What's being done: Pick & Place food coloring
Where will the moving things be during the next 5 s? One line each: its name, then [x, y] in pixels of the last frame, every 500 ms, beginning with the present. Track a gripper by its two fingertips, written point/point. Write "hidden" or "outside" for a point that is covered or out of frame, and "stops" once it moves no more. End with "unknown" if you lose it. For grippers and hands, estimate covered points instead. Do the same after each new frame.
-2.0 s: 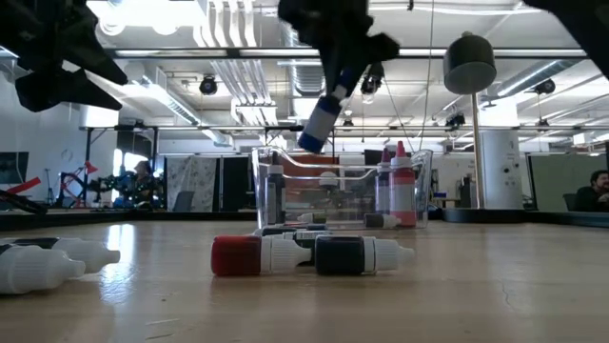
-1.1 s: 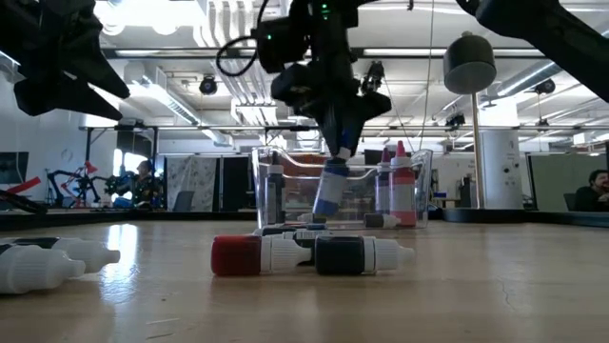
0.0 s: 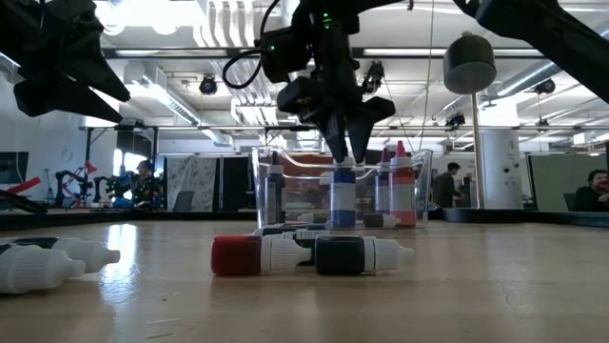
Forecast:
small dark red bottle: [284, 231] [284, 231] [284, 231] [284, 231] [284, 231] [285, 231] [274, 160] [299, 115] [312, 126] [311, 169] [310, 211]
robot's left gripper: [121, 111]/[129, 95] [121, 111]/[129, 95] [121, 111]/[129, 95] [117, 113]/[126, 96] [117, 114]/[125, 96] [117, 114]/[125, 97] [117, 114]/[125, 97] [117, 114]/[124, 98] [117, 114]/[125, 98] [117, 115]/[124, 98] [108, 120]/[114, 103]
robot's right gripper: [342, 161]/[359, 162] [329, 130]/[346, 136] [339, 83]/[331, 96] [280, 182]/[279, 185] [270, 219]/[271, 216] [275, 244]/[275, 240] [260, 201]/[261, 201] [300, 98]/[304, 100] [317, 96]/[324, 101] [342, 149]/[331, 157] [323, 229]/[318, 226]

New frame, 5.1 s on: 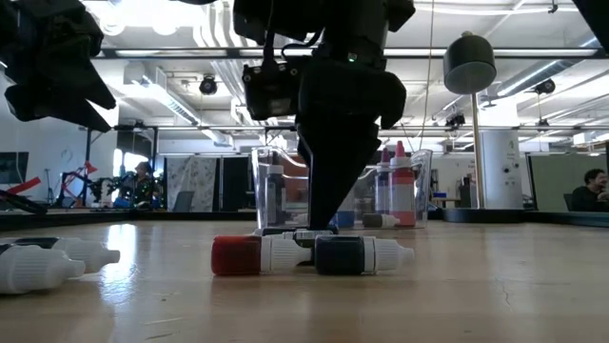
small dark blue bottle: [313, 234] [313, 234] [299, 167] [311, 113] [318, 156] [307, 220] stops
small dark teal bottle: [362, 255] [362, 255] [362, 255] [362, 255] [362, 255] [362, 255] [362, 255] [361, 255] [357, 256] [355, 254] [347, 251]
small white-capped labeled bottle: [279, 238] [270, 240] [266, 241] [266, 241] [266, 241] [266, 241] [266, 241] [266, 241] [266, 241] [266, 241] [245, 239]
robot's right gripper: [318, 228]/[315, 226] [312, 239]/[310, 237] [305, 220]/[305, 220] [304, 89]/[310, 90] [310, 92]/[321, 98] [372, 103]/[358, 115] [431, 121]/[382, 149] [404, 177]/[369, 193] [386, 244]/[361, 242] [358, 271]/[359, 266] [373, 270]/[373, 266]

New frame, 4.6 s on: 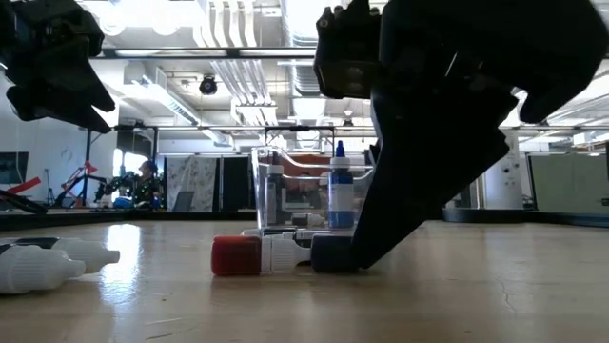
small dark teal bottle: [355, 253] [345, 250] [334, 247] [330, 247] [328, 247] [332, 147] [341, 193] [346, 220] stops
small dark white-capped bottle: [291, 241] [284, 238] [277, 236] [278, 235] [282, 234] [244, 226] [213, 223] [192, 221] [186, 219] stops
small dark white-capped bottle: [295, 246] [289, 243] [284, 240] [285, 240] [288, 240] [239, 230] [181, 227] [134, 225] [109, 224] stops
small white-capped labeled bottle: [266, 241] [240, 239] [214, 237] [204, 236] [199, 236] stops
robot's left gripper: [108, 122]/[113, 106] [108, 122]/[113, 106] [108, 122]/[113, 106] [108, 122]/[113, 106] [108, 122]/[113, 106] [110, 121]/[115, 105] [110, 127]/[117, 112] [129, 130]/[142, 120] [170, 159]/[184, 149] [187, 182]/[197, 180] [184, 208]/[191, 208]
robot's right gripper: [358, 271]/[361, 266] [370, 265]/[370, 261] [387, 265]/[377, 252] [354, 271]/[345, 255] [346, 266]/[343, 261] [349, 157]/[349, 157] [329, 110]/[338, 113] [339, 88]/[357, 95] [343, 87]/[361, 94] [345, 90]/[363, 96] [354, 97]/[371, 101]

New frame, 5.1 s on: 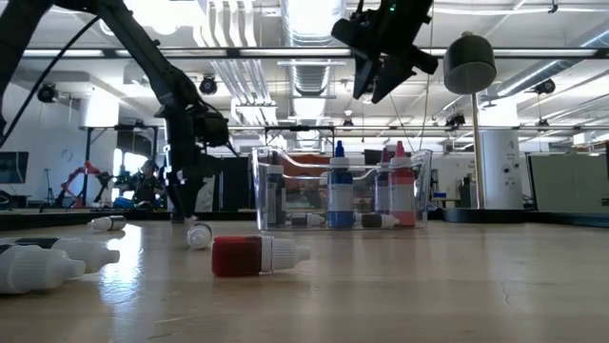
small dark white-capped bottle: [185, 218] [184, 218] [180, 218] [197, 182] [264, 112] [295, 194] hidden hidden hidden hidden hidden
robot's left gripper: [184, 209]/[190, 211] [184, 215]/[189, 218] [179, 216]/[183, 217] [194, 192]/[196, 192] [274, 86]/[275, 83] [280, 106]/[285, 99] [142, 129]/[150, 129] [105, 200]/[117, 200] [104, 216]/[117, 216] [110, 216]/[118, 216] [106, 226]/[112, 227]
robot's right gripper: [355, 98]/[371, 102] [356, 99]/[372, 102] [356, 99]/[372, 102] [359, 89]/[375, 93] [380, 69]/[396, 74] [378, 63]/[395, 69] [383, 71]/[401, 77] [383, 72]/[401, 78] stops

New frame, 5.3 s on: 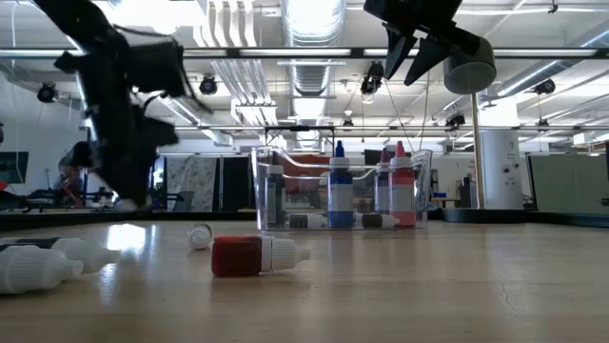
small dark white-capped bottle: [133, 203] [187, 209] [240, 216] [283, 221] stops
small white-capped labeled bottle: [199, 236] [199, 236] [199, 236] [199, 236] [199, 236] [199, 236] [199, 236] [199, 236] [199, 236] [200, 237] [233, 194]
robot's left gripper: [141, 202]/[145, 202] [270, 110]/[273, 107] [272, 105]/[278, 99] [212, 100]/[212, 92] [170, 112]/[164, 102] [134, 110]/[102, 106] [190, 143]/[151, 149] [217, 203]/[178, 212] [214, 219]/[174, 224] [211, 240]/[177, 246] [215, 230]/[199, 233]
robot's right gripper: [386, 79]/[404, 84] [387, 79]/[405, 84] [394, 83]/[411, 87] [381, 80]/[398, 87] [371, 52]/[390, 71] [413, 48]/[434, 75] [543, 7]/[556, 52] outside outside outside outside

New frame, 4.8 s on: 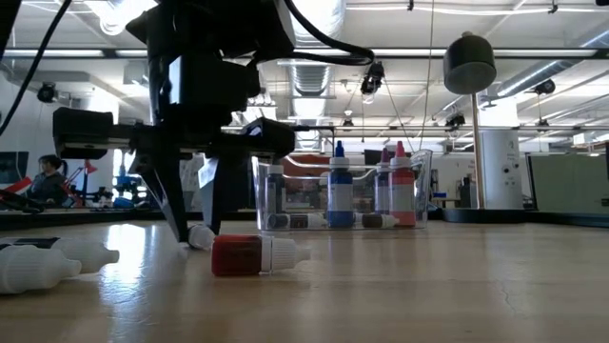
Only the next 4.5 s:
small white-capped labeled bottle: [201, 237] [281, 130] [304, 112] hidden hidden hidden hidden hidden hidden hidden
robot's left gripper: [207, 239]/[189, 242] [282, 132]/[274, 134] [302, 109]/[303, 110] [289, 92]/[287, 90] [133, 128]/[88, 117] [127, 206]/[82, 205] [174, 176]/[143, 167] [263, 204]/[251, 200] [279, 259]/[273, 273] [265, 269]/[260, 281]
robot's right gripper: outside outside [600, 19]/outside [598, 20]/outside [600, 21]/outside [603, 19]/outside [604, 20]/outside [602, 21]/outside [600, 26]/outside [600, 33]/outside

